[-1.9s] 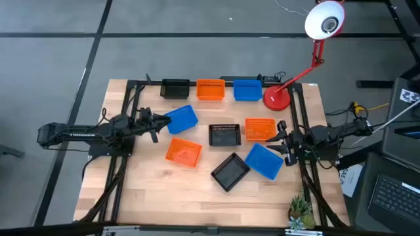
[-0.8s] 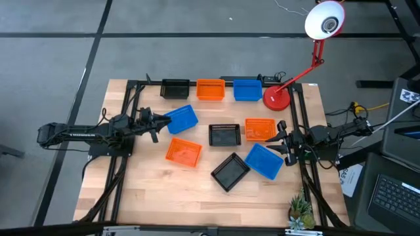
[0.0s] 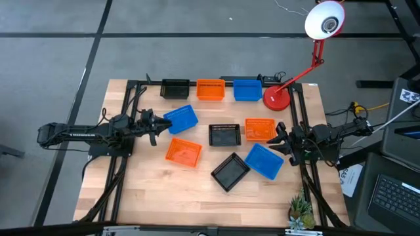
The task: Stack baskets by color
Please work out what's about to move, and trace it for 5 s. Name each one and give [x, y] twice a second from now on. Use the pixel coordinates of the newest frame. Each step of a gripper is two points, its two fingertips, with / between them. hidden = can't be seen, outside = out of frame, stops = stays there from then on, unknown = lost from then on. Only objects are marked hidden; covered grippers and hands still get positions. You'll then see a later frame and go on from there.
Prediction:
blue plastic basket: [264, 161] [264, 161] [264, 161] [264, 161] [264, 161] [264, 161] [261, 144] [257, 116] [253, 88] [249, 81] [250, 85]
robot's right gripper: [270, 146]/[268, 142] [297, 147]/[292, 142] [272, 143]/[274, 139] [269, 154]/[270, 150] [266, 154]/[268, 150] [266, 152]/[268, 149] [267, 152]/[267, 152] [265, 134]/[265, 133] [254, 78]/[254, 78] [250, 69]/[250, 69] [250, 79]/[250, 78]

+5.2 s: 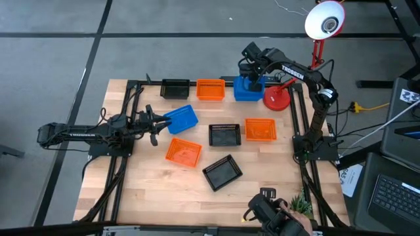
orange plastic basket: [261, 129] [261, 129] [261, 129] [261, 129] [261, 129] [261, 129] [261, 129] [261, 129] [262, 130] [259, 123] [228, 85]
robot's right gripper: [251, 79]/[251, 77] [250, 82]/[250, 79] [257, 111]/[257, 108] [272, 128]/[272, 126] [258, 120]/[258, 119] [252, 123]/[252, 118] [257, 121]/[258, 116] [258, 122]/[259, 118] [259, 125]/[259, 121] [264, 119]/[264, 118] [222, 62]/[222, 62]

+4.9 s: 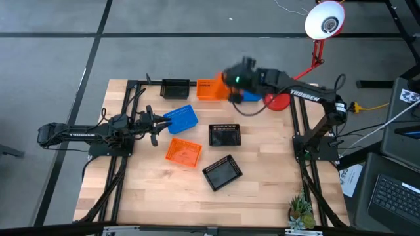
orange plastic basket: [229, 85] [222, 82] [215, 79] [213, 82] [213, 87] [211, 89] stops
blue plastic basket: [180, 119] [180, 119] [180, 119] [180, 119] [180, 119] [180, 119] [180, 119] [180, 119] [180, 119] [184, 119] [194, 114]
robot's left gripper: [171, 119]/[172, 122] [171, 119]/[172, 122] [171, 119]/[172, 122] [171, 119]/[172, 123] [171, 119]/[172, 123] [171, 119]/[172, 123] [172, 120]/[172, 123] [172, 116]/[173, 119] [178, 115]/[179, 118] [168, 120]/[169, 123] [181, 128]/[182, 131]
robot's right gripper: [232, 74]/[232, 74] [205, 53]/[205, 53] [216, 69]/[216, 69] [218, 73]/[218, 73] [219, 78]/[220, 75] [222, 96]/[223, 91] [224, 125]/[225, 121] [255, 144]/[256, 140] [258, 149]/[259, 145] [264, 156]/[264, 151] [264, 157]/[264, 153]

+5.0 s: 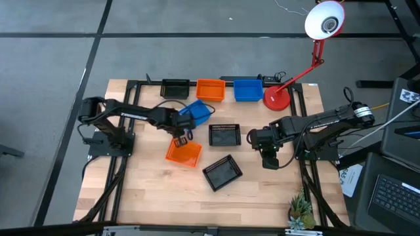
blue plastic basket: [194, 114] [203, 115] [212, 116] [216, 116] [225, 118] [238, 120] [239, 120] [241, 118] [246, 123] stops
robot's left gripper: [181, 128]/[182, 131] [196, 106]/[198, 108] [230, 118]/[231, 121] [223, 110]/[223, 113] [247, 117]/[248, 120] [205, 114]/[205, 117] [181, 110]/[182, 114] [172, 117]/[173, 120] [174, 117]/[176, 120] [177, 118]/[178, 121] [175, 121]/[176, 124]
robot's right gripper: [264, 157]/[264, 153] [262, 158]/[262, 153] [262, 158]/[262, 153] [262, 158]/[262, 153] [262, 158]/[262, 154] [255, 142]/[256, 138] [250, 134]/[251, 129] [248, 136]/[248, 132] [259, 135]/[260, 130] [250, 135]/[250, 131] [247, 136]/[247, 132]

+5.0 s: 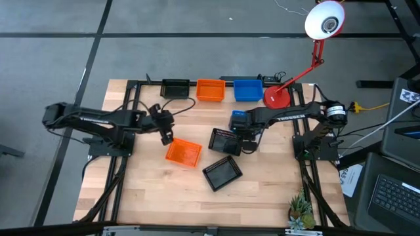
blue plastic basket: [246, 123] [247, 123] [252, 118] [250, 91] [249, 84] [250, 84] [250, 86] [250, 87] stops
robot's right gripper: [247, 136]/[247, 132] [245, 135]/[245, 131] [251, 129]/[251, 129] [251, 98]/[251, 98] [250, 91]/[250, 91] [250, 92]/[250, 91] [252, 91]/[252, 90] [251, 91]/[252, 87] [251, 94]/[252, 88] [253, 94]/[254, 89] [252, 96]/[253, 92]

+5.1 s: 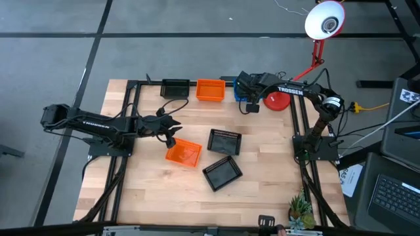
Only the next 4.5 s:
orange plastic basket: [184, 152] [184, 152] [184, 152] [185, 151] [193, 146] [197, 136] [202, 126] [206, 117] stops
robot's left gripper: [182, 124]/[183, 127] [182, 124]/[183, 127] [184, 130]/[185, 133] [188, 146]/[188, 149] [193, 140]/[193, 143] [204, 113]/[205, 116] [215, 109]/[216, 113] [181, 115]/[182, 118] [175, 129]/[176, 132] [178, 136]/[179, 139]
robot's right gripper: [252, 97]/[252, 93] [258, 108]/[260, 103] [263, 129]/[266, 124] [265, 138]/[266, 131] [265, 139]/[266, 132] [265, 140]/[266, 133] [265, 141]/[266, 134] [268, 140]/[269, 133] [246, 141]/[246, 134] [230, 143]/[231, 137]

